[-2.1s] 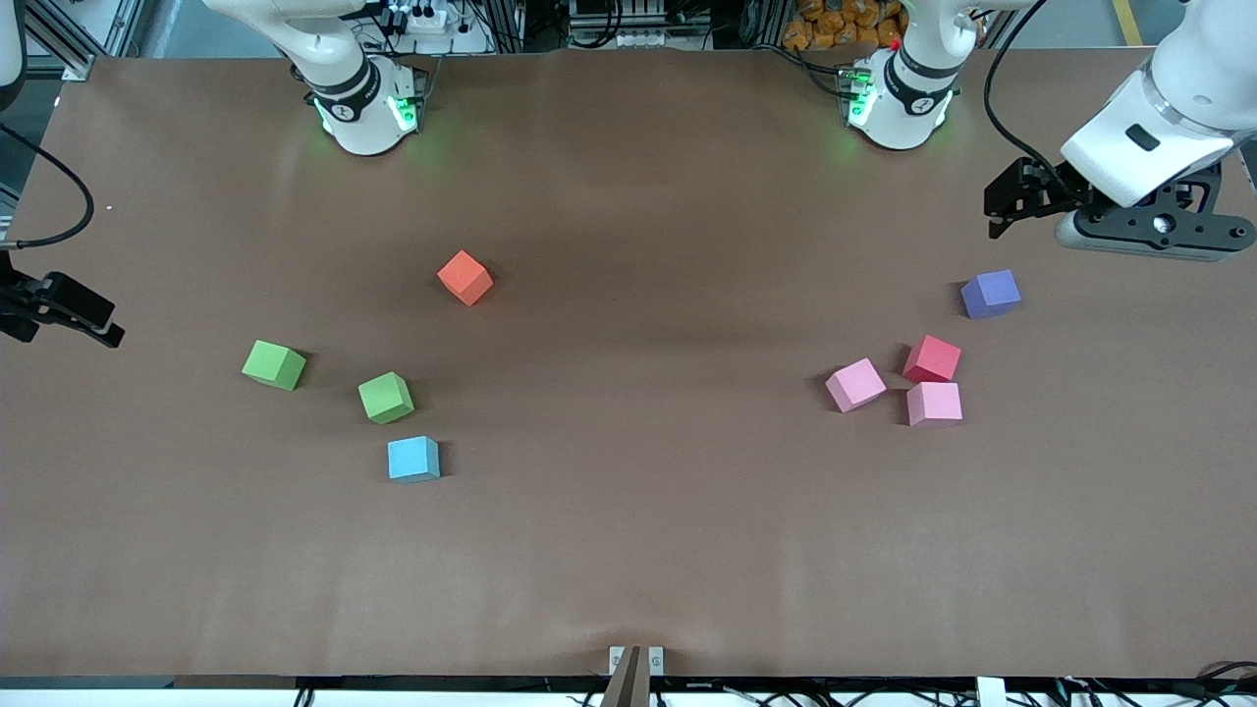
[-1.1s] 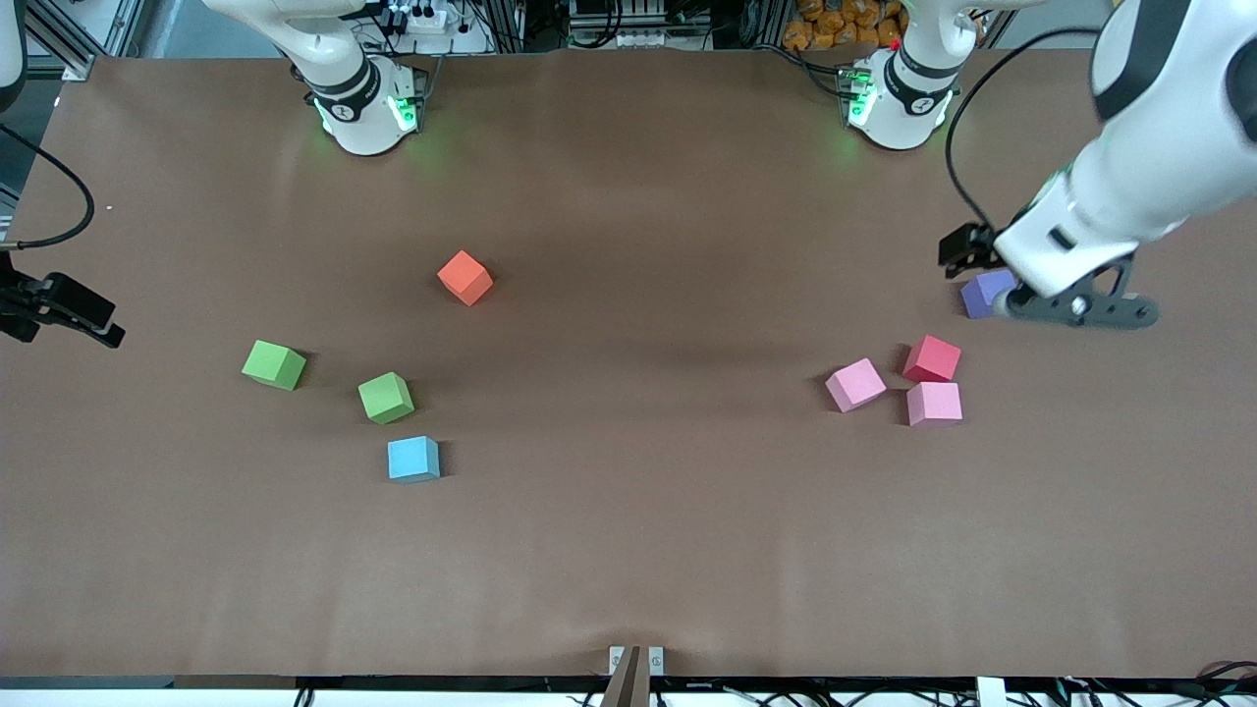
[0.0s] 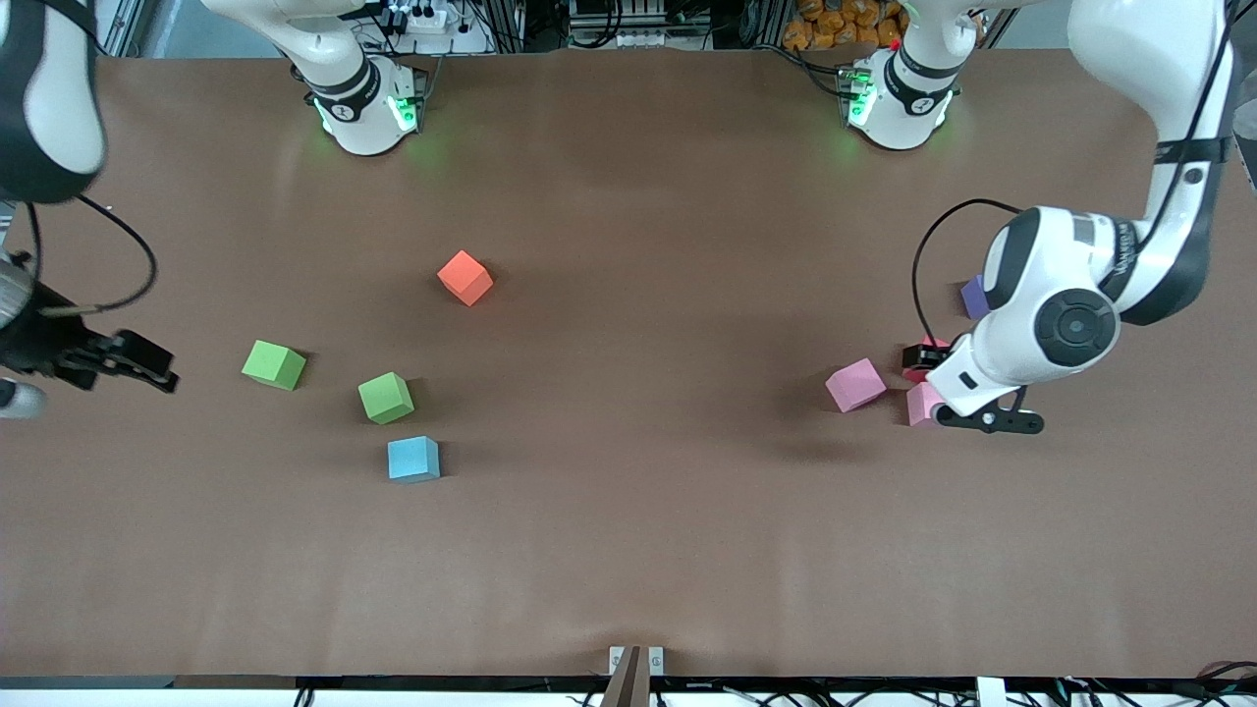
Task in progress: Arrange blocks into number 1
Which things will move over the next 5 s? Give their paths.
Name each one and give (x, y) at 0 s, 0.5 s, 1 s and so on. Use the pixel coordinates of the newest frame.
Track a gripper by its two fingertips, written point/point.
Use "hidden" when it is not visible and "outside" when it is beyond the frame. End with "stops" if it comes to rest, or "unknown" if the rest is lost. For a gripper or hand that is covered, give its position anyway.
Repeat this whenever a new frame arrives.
red block: (931, 359) (931, 359) (931, 359) hidden hidden hidden (931, 359) hidden (808, 326) (713, 270) (644, 228)
robot's left gripper: (917, 366)/(978, 371) (924, 383)/(983, 385) (923, 368)/(980, 376) (899, 350)/(951, 367) (905, 347)/(955, 368) (900, 349)/(941, 366) (909, 361)/(942, 374) (866, 354)/(902, 363) (768, 309)/(803, 313) (685, 251)/(718, 254) (614, 213)/(646, 215)
robot's right gripper: (99, 385)/(173, 387) (214, 435)/(282, 431) (290, 457)/(348, 454) (342, 466)/(398, 462) (358, 470)/(413, 467) (372, 475)/(425, 472) (378, 476)/(431, 474) (385, 475)/(437, 472) (392, 475)/(428, 474) (392, 475)/(427, 474) (379, 485)/(415, 485)

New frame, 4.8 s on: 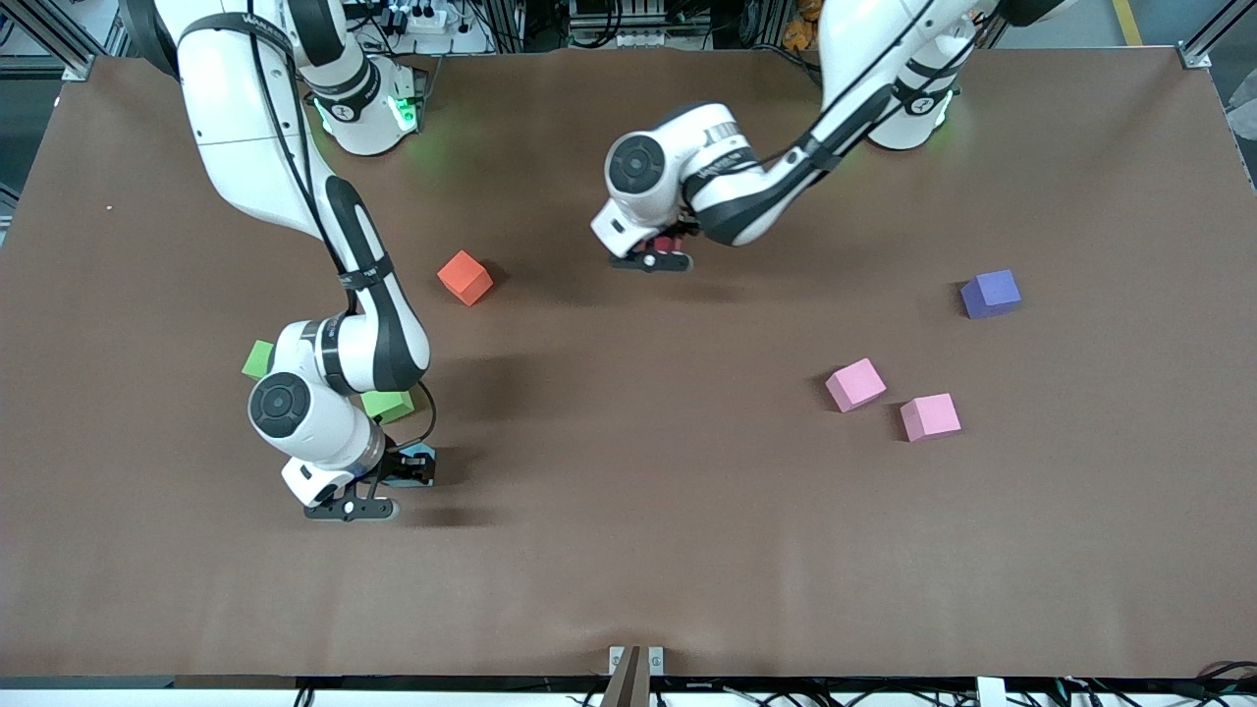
red block: (664, 240) (621, 214) (620, 222) (617, 220) (617, 220) (617, 220) (617, 220) hidden hidden hidden (617, 220)
light blue block: (409, 464) (379, 475) (356, 467) (350, 443) (430, 386) (479, 352) hidden hidden hidden hidden hidden
robot's left gripper: (644, 231)/(676, 232) (597, 203)/(628, 204) (600, 210)/(631, 211) (586, 210)/(632, 211) (605, 260)/(657, 254) (719, 365)/(771, 347) (813, 395)/(862, 372) (836, 394)/(883, 370) (835, 392)/(881, 368) (834, 389)/(878, 368) (836, 391)/(867, 376)
robot's right gripper: (389, 479)/(424, 479) (360, 492)/(397, 492) (329, 484)/(368, 486) (326, 458)/(365, 460) (381, 406)/(416, 411) (505, 335)/(541, 341) (568, 295)/(603, 296) (598, 272)/(632, 271) (601, 265)/(634, 265) (597, 263)/(633, 263) (591, 264)/(639, 264)

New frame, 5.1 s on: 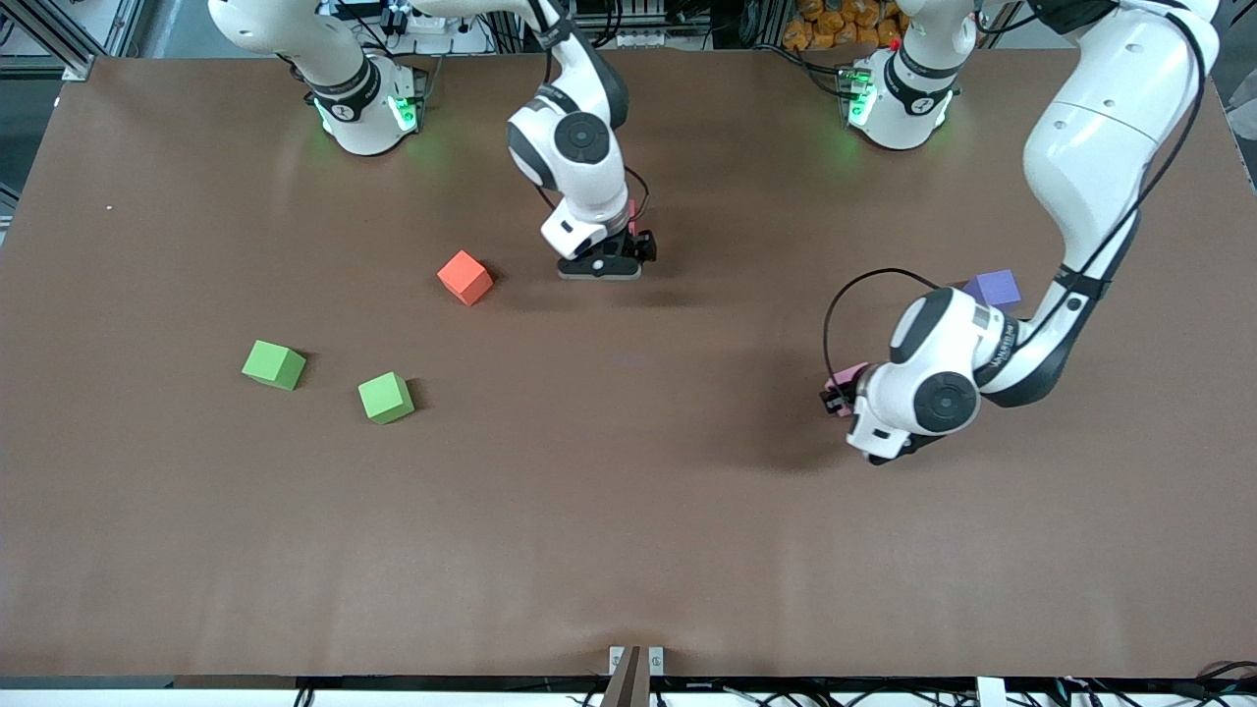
pink block: (854, 389) hidden (701, 348) (676, 330) (652, 312) (628, 294) (620, 286) stops
green block: (387, 397) (387, 397) (387, 397) (387, 397) (387, 397) (387, 397) (383, 397) (384, 397) (388, 400) (423, 401) (529, 361)
robot's left gripper: (830, 392)/(862, 377) (745, 367)/(779, 359) (661, 329)/(695, 325) (617, 300)/(649, 295) (611, 293)/(643, 289) (607, 288)/(638, 285) (600, 280)/(632, 277) (585, 273)/(632, 269) (588, 303)/(640, 297) (682, 379)/(733, 358) (806, 426)/(854, 398)
robot's right gripper: (589, 267)/(638, 268) (480, 338)/(532, 345) (367, 378)/(422, 373) (334, 409)/(388, 392) (344, 425)/(397, 406) (351, 423)/(402, 405) (357, 421)/(408, 403) (361, 414)/(408, 398) (372, 409)/(403, 399) (403, 412)/(436, 406) (517, 366)/(551, 367)

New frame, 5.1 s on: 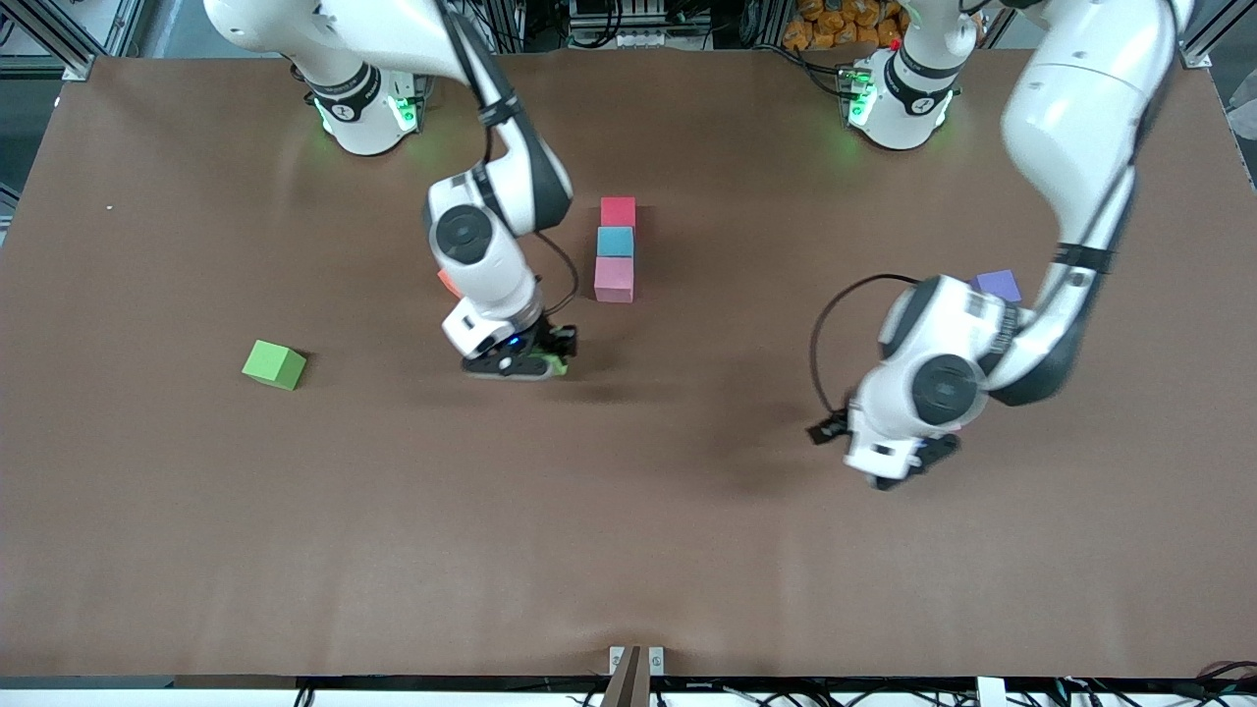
green block: (542, 355) (596, 333) (608, 325) (612, 316) stops
robot's left gripper: (819, 429)/(867, 401) (899, 442)/(949, 419) (905, 434)/(957, 419) (901, 429)/(954, 417) (903, 431)/(956, 419) (909, 430)/(964, 419) (898, 421)/(951, 409) (903, 417)/(939, 410) (888, 421)/(921, 414) (772, 399)/(805, 395) (674, 374)/(707, 371)
robot's right gripper: (527, 360)/(560, 361) (577, 342)/(610, 345) (591, 340)/(623, 342) (598, 321)/(630, 322) (597, 318)/(628, 320) (587, 316)/(636, 319) (533, 343)/(585, 351) (381, 396)/(438, 397) (274, 380)/(342, 378) (177, 338)/(255, 335) (110, 323)/(192, 325)

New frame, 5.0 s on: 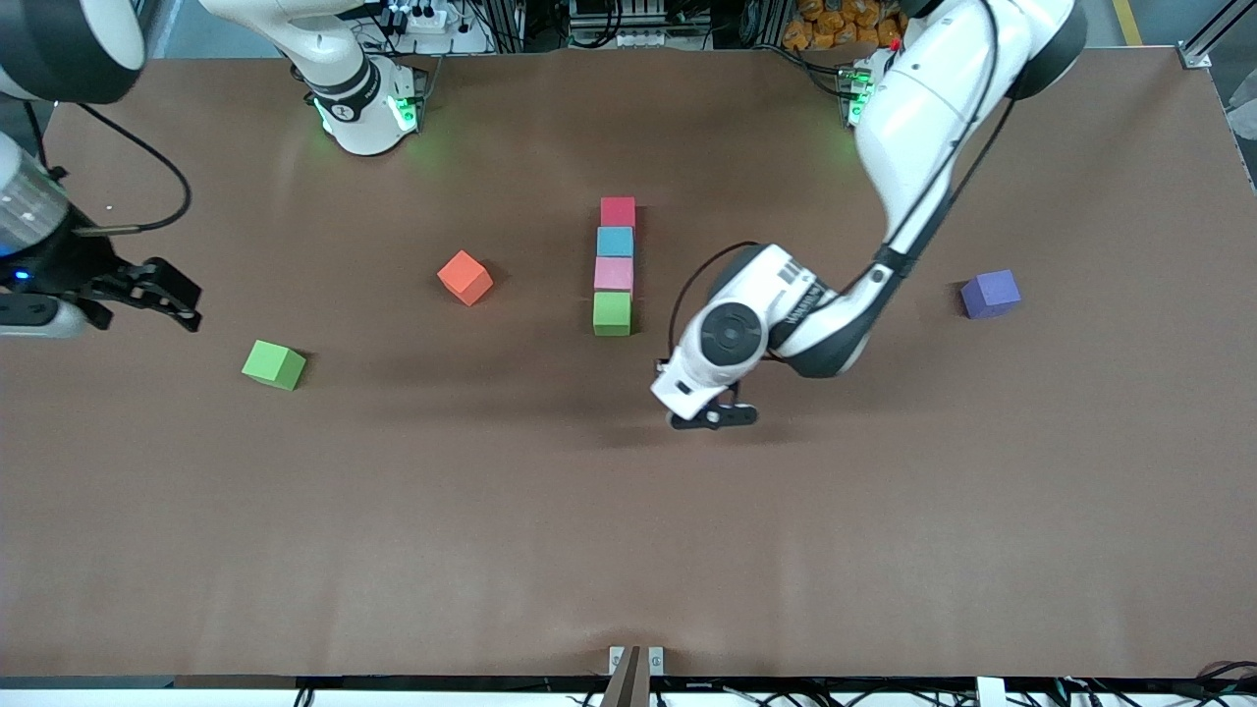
robot's left gripper: (680, 376)/(712, 373) (621, 357)/(653, 356) (600, 349)/(631, 348) (594, 345)/(625, 344) (592, 341)/(622, 341) (591, 341)/(622, 341) (591, 340)/(624, 340) (584, 340)/(634, 340) (588, 345)/(642, 341) (729, 420)/(788, 397) (856, 440)/(910, 405)
robot's right gripper: (116, 324)/(197, 325) (90, 326)/(166, 331) (94, 330)/(169, 335) (86, 331)/(164, 334) stops

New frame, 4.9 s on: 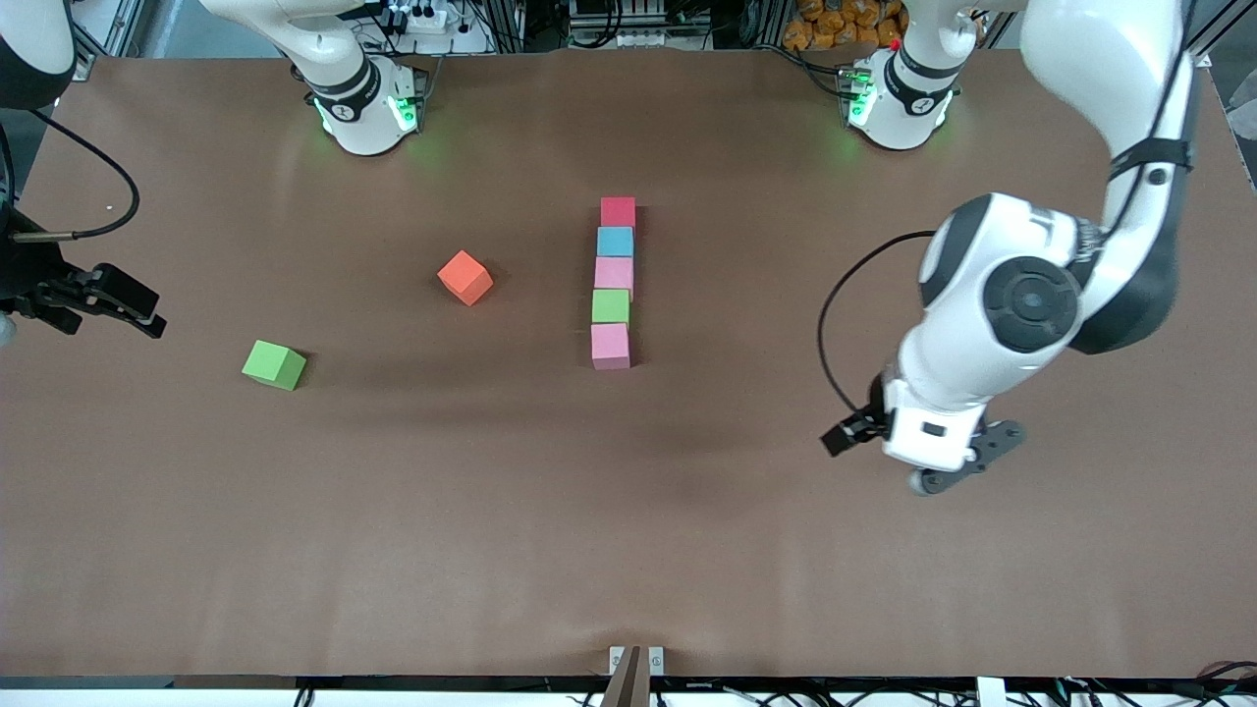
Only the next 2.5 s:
robot's left gripper: (838, 446)/(893, 413) (893, 388)/(948, 355) (932, 329)/(994, 307) (977, 315)/(1049, 300) (1016, 225)/(1101, 222) (1024, 208)/(1112, 207)

